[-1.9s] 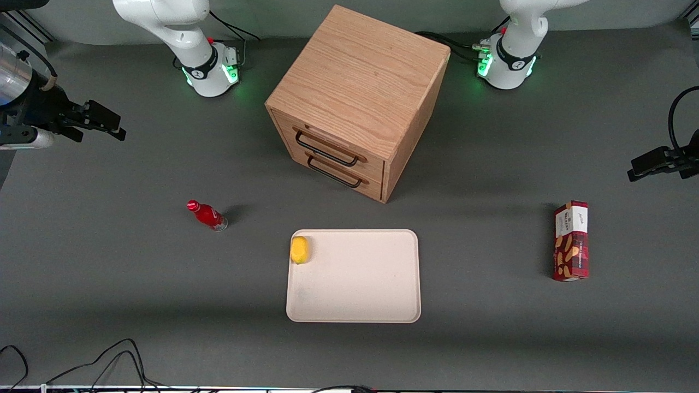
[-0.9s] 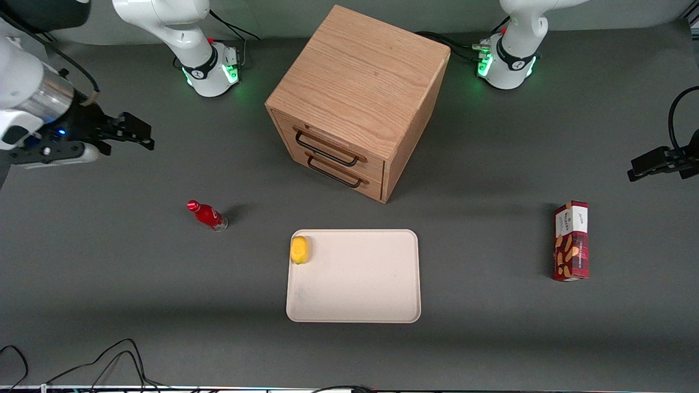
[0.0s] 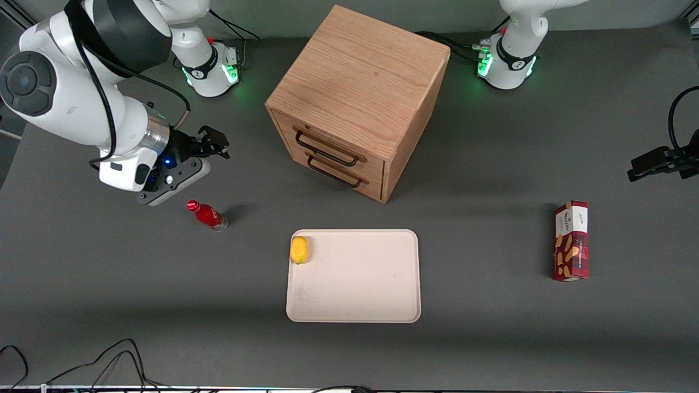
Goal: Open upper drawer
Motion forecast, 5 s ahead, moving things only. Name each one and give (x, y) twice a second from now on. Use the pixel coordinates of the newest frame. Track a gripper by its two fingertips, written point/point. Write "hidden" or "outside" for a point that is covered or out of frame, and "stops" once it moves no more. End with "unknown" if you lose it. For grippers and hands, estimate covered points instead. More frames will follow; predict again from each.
gripper: (192, 178)/(226, 156) (218, 181)/(248, 158) (242, 188)/(268, 162) (273, 182)/(295, 153) (292, 175)/(313, 145) (302, 173)/(321, 143) (304, 175)/(324, 145) (306, 177)/(325, 148) (307, 179)/(326, 150) (310, 180)/(329, 152) (312, 183)/(330, 155)

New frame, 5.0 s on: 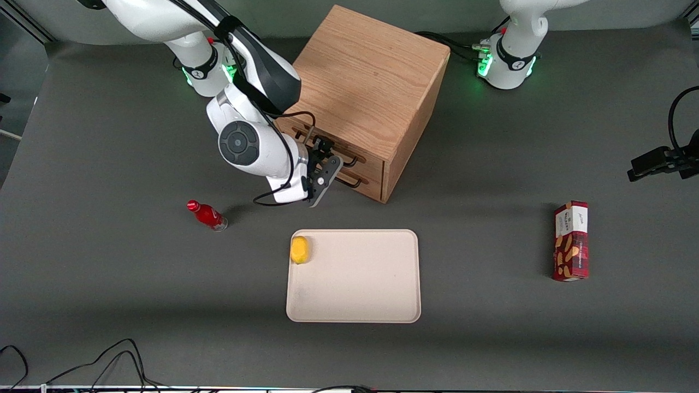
wooden upper drawer with black handle: (354, 99) (352, 103) (350, 108) (346, 114) (343, 119) (340, 125) (337, 130) (334, 135) (331, 140) (329, 144) (327, 148)
gripper: (312, 183)/(330, 155) (311, 187)/(330, 159) (306, 196)/(324, 168) (306, 203)/(324, 174) (302, 208)/(319, 178) (295, 212)/(312, 182) (292, 216)/(309, 187) (287, 219)/(304, 190) (277, 225)/(295, 197) (276, 228)/(293, 200) (275, 233)/(293, 205)

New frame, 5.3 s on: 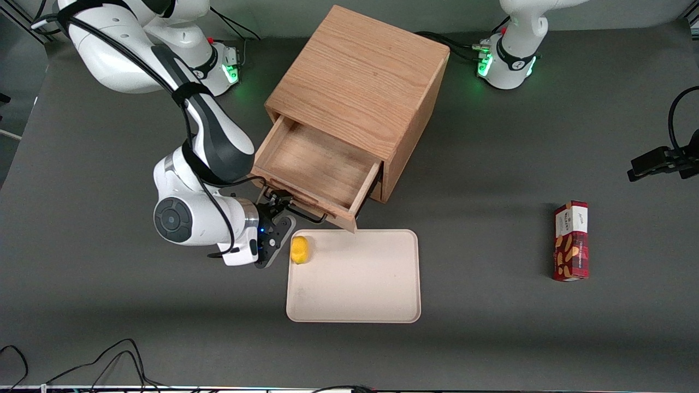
wooden upper drawer with black handle: (325, 150) (324, 153) (321, 158) (318, 164) (315, 169) (314, 171) (313, 174) (312, 176) (310, 179) stops
gripper: (275, 234)/(292, 206) (277, 237)/(294, 209) (275, 242)/(293, 213) (269, 248)/(287, 219) (262, 251)/(281, 223) (257, 254)/(276, 226) (255, 255)/(274, 227) (256, 256)/(274, 228) (254, 260)/(273, 232) (251, 263)/(270, 235) (241, 254)/(261, 224)

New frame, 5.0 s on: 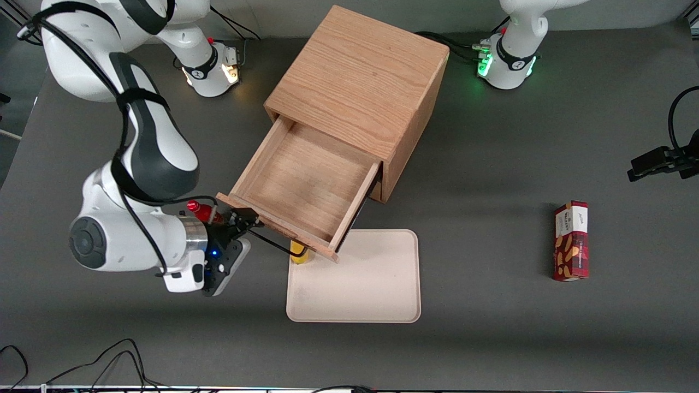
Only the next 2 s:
gripper: (241, 255)/(261, 225) (177, 223)/(204, 191) (109, 173)/(149, 158) (88, 154)/(129, 151) (79, 130)/(120, 131)

